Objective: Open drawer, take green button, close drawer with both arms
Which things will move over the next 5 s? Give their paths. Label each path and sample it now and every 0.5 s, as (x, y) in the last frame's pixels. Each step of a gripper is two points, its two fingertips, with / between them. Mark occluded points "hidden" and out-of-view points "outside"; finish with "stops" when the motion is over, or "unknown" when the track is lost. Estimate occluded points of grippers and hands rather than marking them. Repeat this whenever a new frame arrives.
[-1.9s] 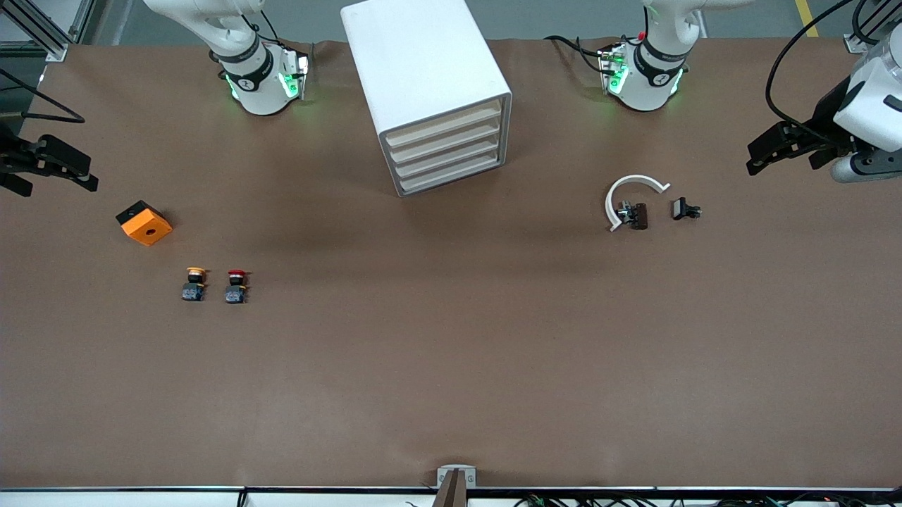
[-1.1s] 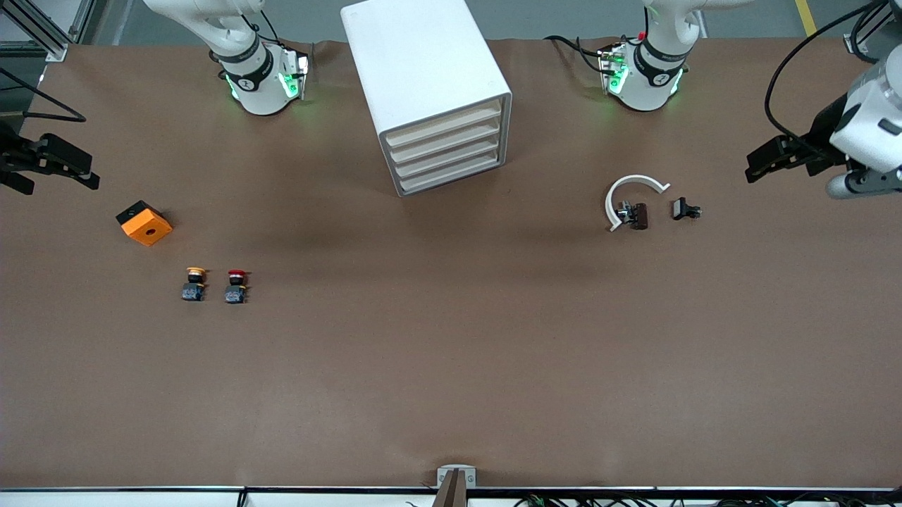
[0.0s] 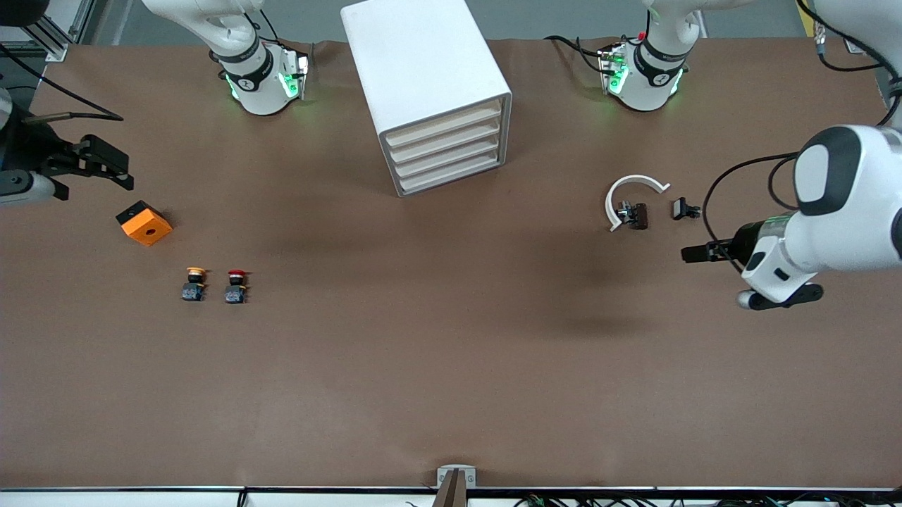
robot's left gripper: (685, 255)/(727, 248) (631, 265)/(668, 253) (553, 263)/(585, 241) (523, 263)/(540, 229) (483, 230)/(491, 195) (462, 201)/(462, 168) (455, 188)/(453, 164) (450, 184)/(445, 164) (450, 175)/(446, 159) (445, 166)/(442, 150) (444, 160)/(442, 150)
robot's right gripper: (69, 194)/(129, 185) (111, 201)/(169, 195) (153, 196)/(205, 206) (215, 194)/(259, 218) (251, 205)/(296, 224) (247, 217)/(297, 222) (257, 213)/(307, 216) (261, 210)/(310, 213) stops

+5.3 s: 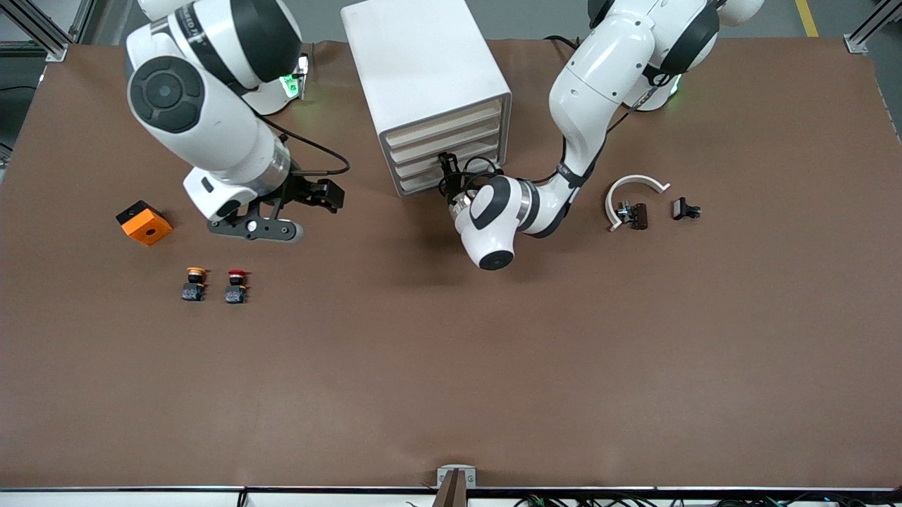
white drawer: (430, 118) (430, 119) (434, 129) (440, 144) (447, 162) (452, 174) stops
green button: hidden hidden hidden (458, 168) (464, 181) (468, 192) stops
robot's left gripper: (443, 161)/(441, 153) (441, 160)/(440, 156) (444, 171)/(443, 167) (451, 193)/(450, 189) (459, 212)/(458, 207) (465, 241)/(463, 226) (497, 288)/(491, 251) (549, 323)/(549, 280) (570, 318)/(597, 285) (582, 300)/(621, 284) (559, 279)/(598, 267)
robot's right gripper: (283, 204)/(332, 208) (333, 184)/(380, 196) (369, 177)/(412, 194) (376, 181)/(417, 200) (388, 186)/(426, 206) (407, 180)/(444, 201) (429, 181)/(462, 202) (442, 184)/(470, 208) (445, 188)/(470, 214) (450, 191)/(469, 211) (455, 198)/(466, 209)

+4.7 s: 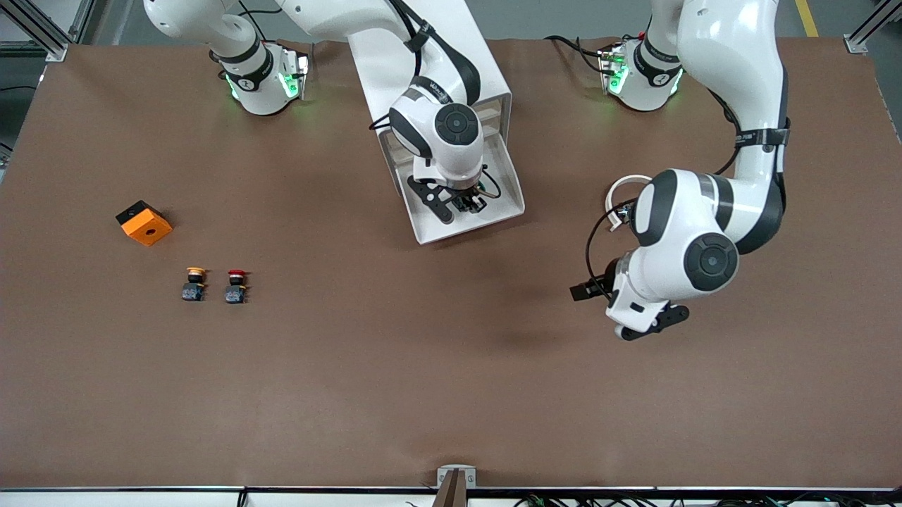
white drawer: (452, 176) (452, 176) (452, 176) (452, 176) (447, 163) (440, 143) (433, 126) (431, 121) stops
green button: (469, 194) (465, 200) (393, 225) (321, 249) (287, 276) (280, 282) stops
robot's left gripper: (578, 291)/(617, 277) (542, 276)/(581, 267) (509, 260)/(546, 254) (482, 239)/(517, 230) (469, 222)/(503, 214) (454, 200)/(487, 192) (440, 184)/(473, 176) (432, 175)/(463, 163) (431, 172)/(463, 160) (449, 214)/(483, 201) (503, 268)/(541, 251)
robot's right gripper: (454, 196)/(466, 207) (450, 201)/(460, 213) (378, 218)/(394, 228) (304, 254)/(322, 258) (270, 289)/(287, 289) (268, 291)/(285, 291) (268, 296)/(284, 295) (263, 295)/(289, 294) (240, 270)/(280, 268) (197, 231)/(244, 231) (123, 209)/(176, 208)

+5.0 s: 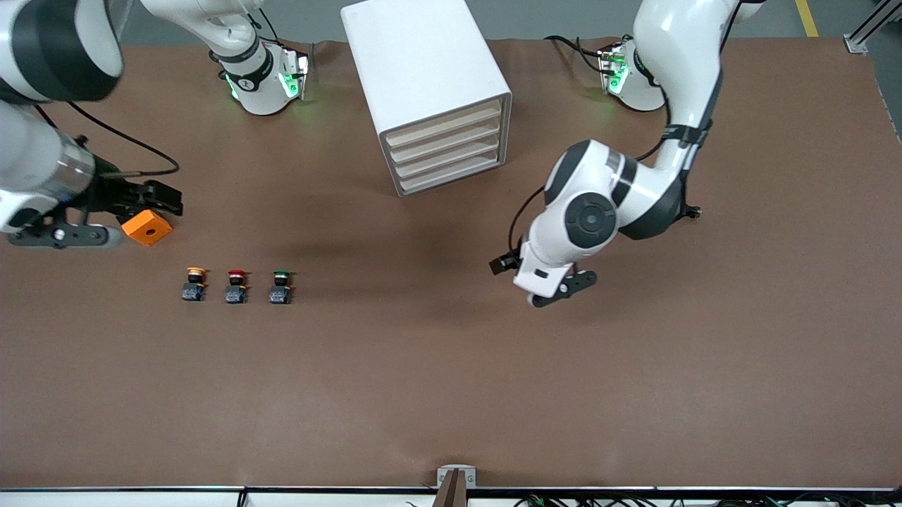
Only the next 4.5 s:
robot's left gripper: (502, 267)/(540, 251) (571, 295)/(610, 273) (643, 263)/(687, 240) (703, 242)/(752, 225) (786, 210)/(841, 204) (762, 182)/(820, 179) (754, 173)/(812, 170) (751, 172)/(809, 170) stops
robot's right gripper: (125, 210)/(177, 209) (79, 207)/(135, 202) (62, 207)/(121, 201) (52, 209)/(109, 204) (53, 209)/(109, 204) (53, 209)/(110, 204) (55, 209)/(111, 204) (59, 209)/(116, 204) (67, 210)/(124, 203) (67, 210)/(124, 203)

